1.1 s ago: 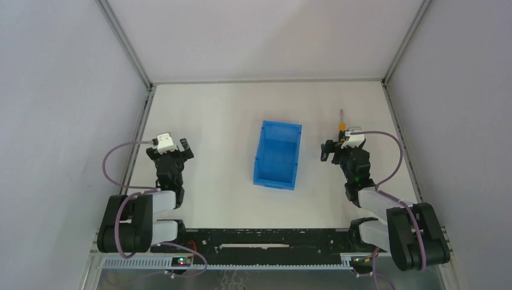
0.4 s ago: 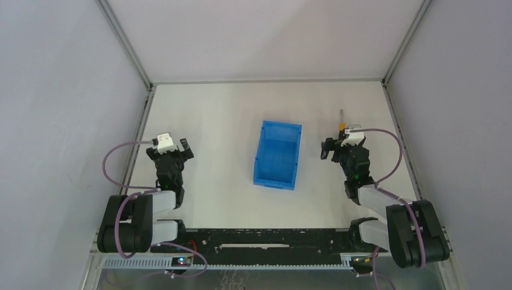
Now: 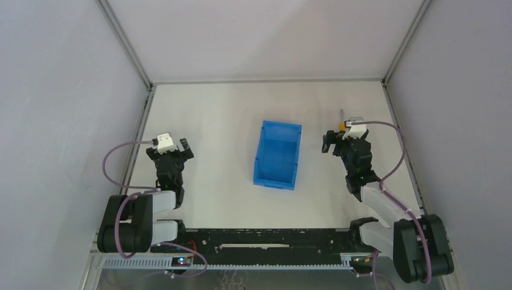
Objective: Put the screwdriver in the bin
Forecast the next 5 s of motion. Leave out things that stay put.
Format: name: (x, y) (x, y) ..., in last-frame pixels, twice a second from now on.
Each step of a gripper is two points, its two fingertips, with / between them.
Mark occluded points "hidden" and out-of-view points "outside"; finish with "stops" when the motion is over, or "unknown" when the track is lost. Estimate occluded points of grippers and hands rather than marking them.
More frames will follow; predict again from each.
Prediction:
screwdriver with orange and black handle: (342, 127) (342, 127) (342, 127) (342, 127) (342, 127) (342, 127) (342, 127) (344, 123) (351, 104) (354, 80) (333, 82)
right gripper: (324, 151)/(337, 155) (331, 130)/(344, 135) (346, 107)/(362, 113) (343, 105)/(358, 110) (335, 109)/(347, 112) (331, 123)/(343, 125) (334, 132)/(344, 133) (340, 131)/(346, 132) (347, 114)/(354, 115) (350, 94)/(358, 95) (330, 97)/(338, 98)

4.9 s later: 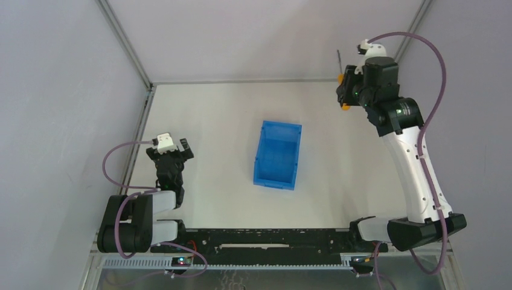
screwdriver with orange and black handle: (342, 80) (305, 92) (286, 116) (274, 146) (271, 158) stops
right gripper: (338, 95)/(346, 96) (303, 108)/(311, 108) (283, 132)/(291, 132) (272, 158)/(279, 157) (269, 168)/(276, 167) (264, 171)/(276, 170) (263, 166)/(276, 166) (260, 146)/(274, 146) (256, 121)/(271, 121) (279, 101)/(295, 101) (321, 88)/(337, 91)

